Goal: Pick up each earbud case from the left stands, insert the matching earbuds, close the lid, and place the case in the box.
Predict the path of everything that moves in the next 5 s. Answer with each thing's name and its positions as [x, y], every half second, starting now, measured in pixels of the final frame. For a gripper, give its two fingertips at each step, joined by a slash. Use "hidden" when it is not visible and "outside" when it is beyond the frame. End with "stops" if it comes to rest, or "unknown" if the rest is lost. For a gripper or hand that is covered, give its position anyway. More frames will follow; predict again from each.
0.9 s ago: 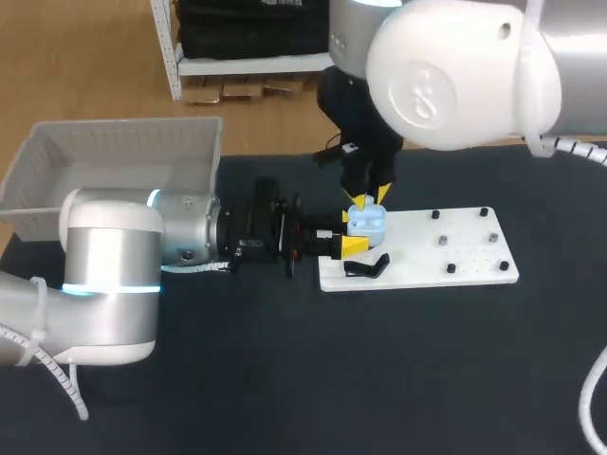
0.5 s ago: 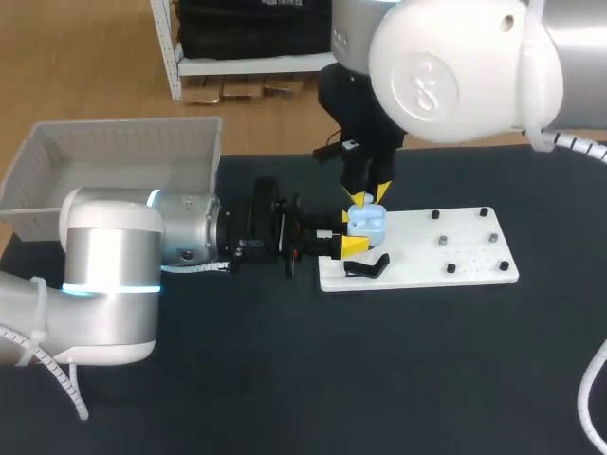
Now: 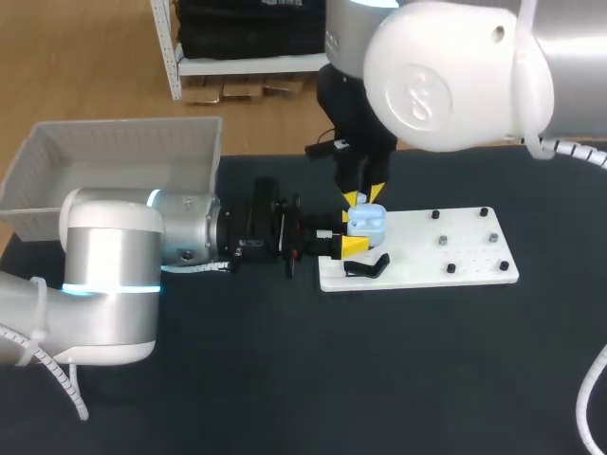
light blue earbud: [361, 199] [361, 209] [361, 213] [362, 216] [362, 217] [362, 217] [361, 221] [360, 223] [359, 224] [359, 224] hidden
robot's right gripper: [356, 204]/[367, 201] [356, 213]/[367, 209] [357, 216]/[368, 213] [356, 219]/[366, 216] [357, 221]/[367, 218] [356, 220]/[366, 217] [356, 225]/[366, 222] [342, 221]/[372, 212] [370, 190]/[431, 183] [381, 198]/[439, 194] [378, 216]/[437, 212]

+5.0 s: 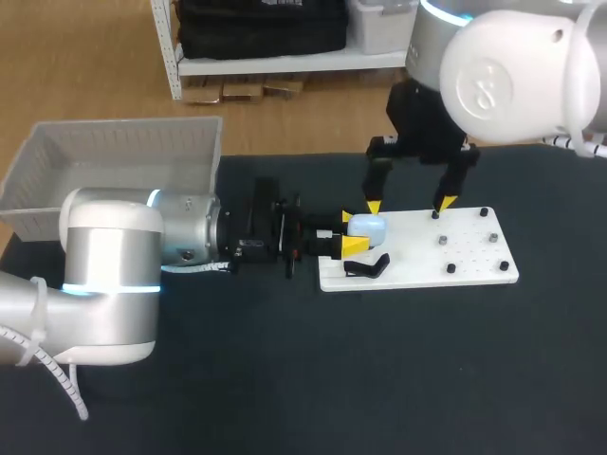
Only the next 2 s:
light blue earbud case: [366, 230] [366, 230] [334, 203] [262, 177] [191, 152]
robot's left gripper: [367, 227]/[367, 240] [367, 227]/[367, 240] [332, 198]/[332, 211] [255, 160]/[257, 173] [185, 151]/[190, 160]
robot's right gripper: [378, 216]/[437, 212] [401, 186]/[460, 183] [429, 195]/[490, 191] stops

